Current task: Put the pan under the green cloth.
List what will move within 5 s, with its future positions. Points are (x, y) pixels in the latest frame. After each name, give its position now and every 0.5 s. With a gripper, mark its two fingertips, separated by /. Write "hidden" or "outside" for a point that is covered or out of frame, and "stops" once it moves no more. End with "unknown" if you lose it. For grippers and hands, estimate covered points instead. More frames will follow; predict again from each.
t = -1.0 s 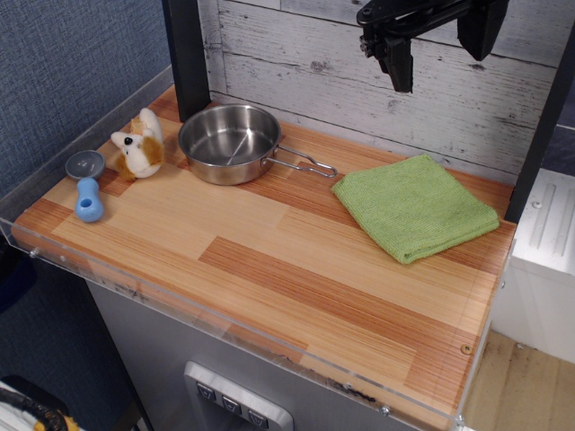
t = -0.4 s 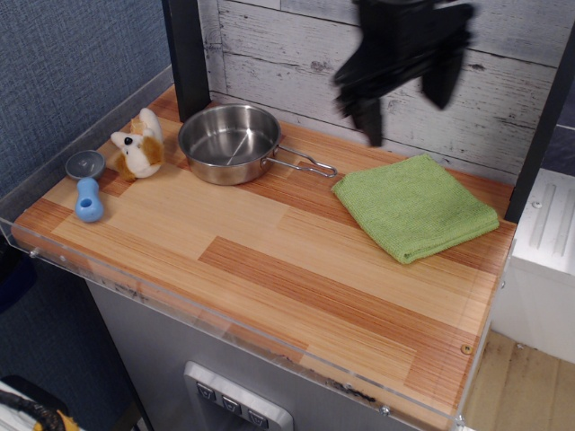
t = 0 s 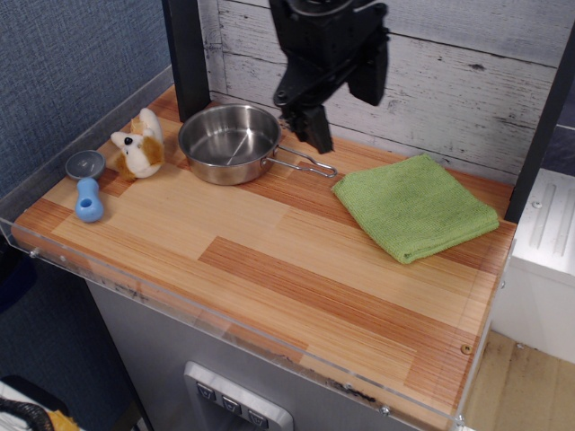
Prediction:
steel pan with wire handle: (236, 145) (236, 145) (236, 145) (236, 145) (236, 145) (231, 148) (226, 150) (230, 149) (248, 114) (308, 106) (361, 138)
black robot gripper: (325, 151)/(373, 104) (281, 142)/(317, 93) (234, 140)/(269, 93) (215, 162)/(250, 118) (196, 184)/(231, 142) (195, 187)/(218, 157) (194, 190)/(206, 171) (199, 187)/(210, 169) (215, 152)/(225, 134) (258, 149)/(271, 130) (299, 185)/(315, 165)

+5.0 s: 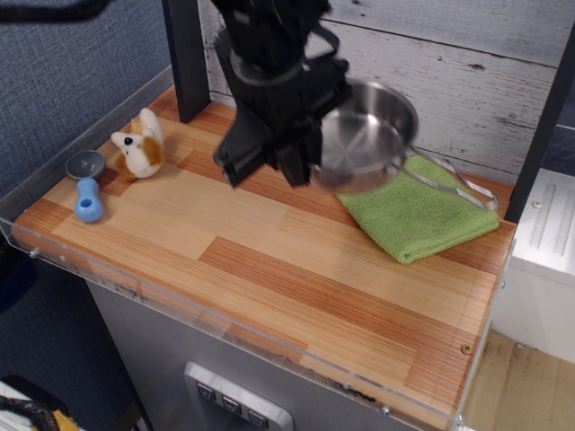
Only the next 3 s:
steel pan with wire handle: (361, 138) (388, 208) (381, 274) (383, 284) (377, 291) stops
black robot gripper: (299, 185)/(315, 165) (322, 251)/(340, 234) (318, 312)/(337, 297) (322, 324)/(341, 308) (307, 334)/(339, 313) (306, 305)/(362, 274) (315, 261)/(389, 219)

